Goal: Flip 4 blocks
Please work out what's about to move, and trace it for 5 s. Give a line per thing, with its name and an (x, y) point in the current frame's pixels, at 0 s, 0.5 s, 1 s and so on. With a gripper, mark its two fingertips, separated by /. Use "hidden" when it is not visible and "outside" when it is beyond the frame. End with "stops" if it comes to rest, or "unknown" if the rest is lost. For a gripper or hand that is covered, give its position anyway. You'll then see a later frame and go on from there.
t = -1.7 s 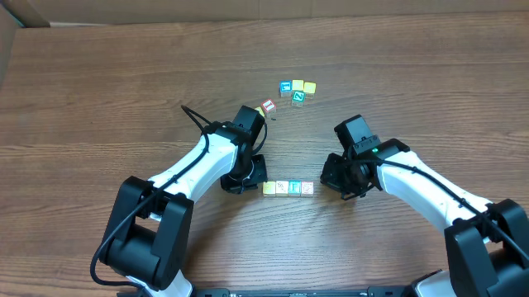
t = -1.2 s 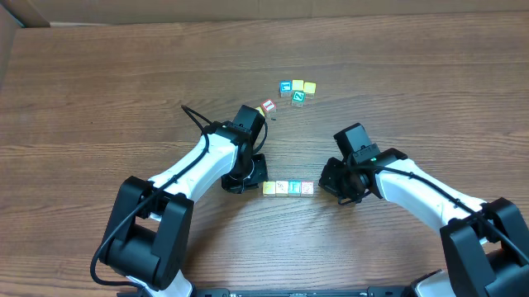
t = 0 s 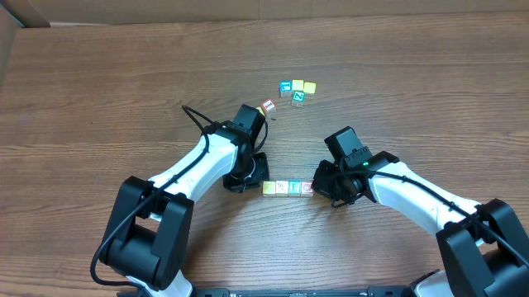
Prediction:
yellow block: (269, 189) (269, 189) (269, 189) (268, 188) (266, 184) (264, 181) (262, 176) (262, 172) stops
white block: (282, 189) (282, 189) (282, 189) (281, 188) (278, 187) (274, 186) (269, 185) stops
blue letter block: (294, 189) (294, 189) (294, 189) (294, 189) (289, 190) (283, 192) (276, 194) (270, 193) stops
red letter block: (307, 189) (307, 189) (307, 189) (306, 189) (300, 194) (293, 199) (283, 203) (275, 205) (274, 205) (272, 204) (269, 205)
robot's left gripper: (256, 185)/(256, 185) (256, 189)/(256, 189) (259, 187)/(259, 187) (258, 185)/(259, 185) (258, 183)/(258, 183) (254, 180)/(254, 180) (254, 166)/(254, 166) (256, 162)/(256, 162) (258, 161)/(258, 161) (260, 159)/(260, 159) (262, 160)/(262, 160)
robot's right gripper: (317, 189)/(317, 189) (317, 189)/(317, 189) (316, 189)/(316, 190) (315, 191)/(315, 191) (313, 193)/(313, 193) (305, 201)/(305, 201) (290, 209)/(291, 210) (280, 212)/(282, 213) stops

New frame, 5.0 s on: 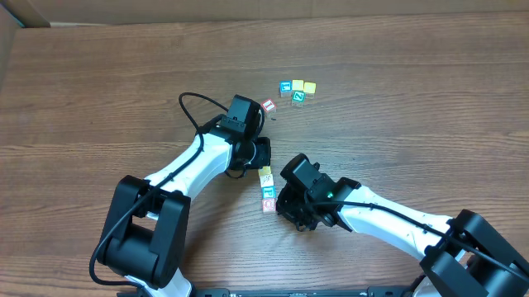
robot's left gripper: (262, 160)/(262, 160) (247, 140)/(247, 140) (246, 171)/(246, 171) (247, 176)/(247, 176) (237, 170)/(237, 170) (245, 164)/(245, 164) (250, 165)/(250, 165) (249, 167)/(249, 167) (255, 176)/(255, 176) stops
robot's right gripper: (279, 210)/(283, 212) (290, 178)/(291, 178) (288, 185)/(288, 185) (283, 193)/(283, 193) (280, 188)/(280, 188) (281, 180)/(281, 180) (278, 183)/(278, 183) (277, 184)/(277, 184) (284, 175)/(285, 176) (288, 173)/(289, 173) (280, 161)/(280, 161)

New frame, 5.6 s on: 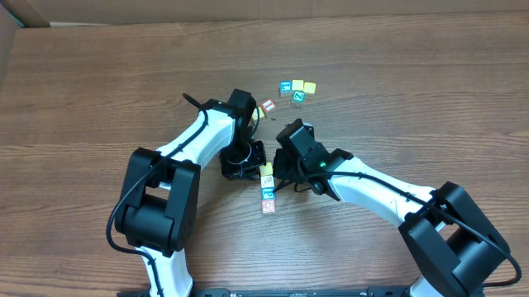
robot's left gripper: (257, 179)/(257, 179) (251, 168)/(251, 168) (256, 155)/(256, 155) (262, 155)/(262, 155) (264, 159)/(264, 159) (266, 160)/(266, 160) (267, 162)/(267, 162) (268, 160)/(268, 160) (208, 121)/(222, 117) (158, 135)/(194, 118) (158, 135)/(194, 117)
robot's right gripper: (281, 164)/(281, 164) (282, 160)/(282, 160) (288, 158)/(288, 158) (307, 155)/(307, 155) (307, 155)/(307, 155) (307, 155)/(307, 155) (307, 155)/(307, 155) (306, 155)/(308, 155) (330, 151)/(344, 154) (342, 141)/(378, 150) (342, 141)/(378, 149)

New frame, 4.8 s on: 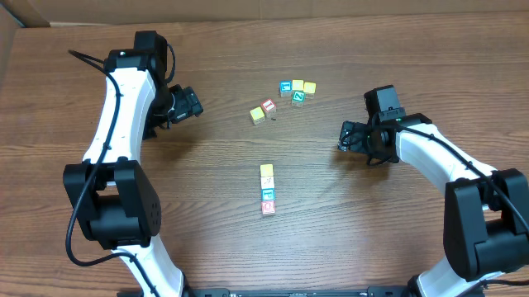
robot's right gripper: (342, 141)/(378, 149) (342, 141)/(378, 149) (345, 127)/(382, 136) (385, 98)/(430, 104) (445, 160)/(492, 162) (434, 159)/(480, 157) (429, 157)/(480, 154) (394, 166)/(440, 161) (390, 170)/(437, 161) stops

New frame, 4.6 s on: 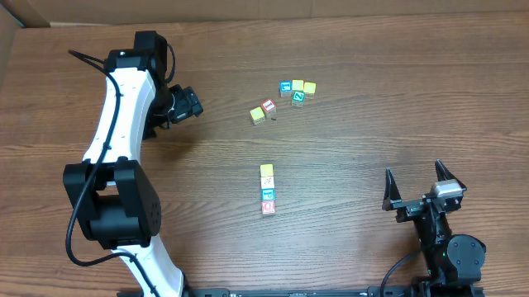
robot's left gripper: (158, 135)/(194, 117) (158, 135)/(194, 117) (158, 135)/(194, 117) (183, 120)/(224, 107) (132, 129)/(187, 114) (76, 202)/(135, 182) (75, 270)/(128, 246) (80, 246)/(126, 228) (64, 184)/(116, 189) (118, 166)/(157, 161) (142, 174)/(182, 165)

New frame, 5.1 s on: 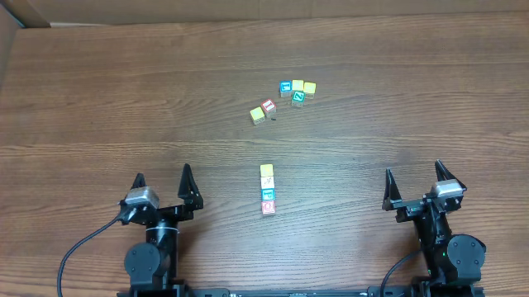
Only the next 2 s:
robot's left gripper: (144, 175)/(185, 167) (153, 175)/(196, 174) stops

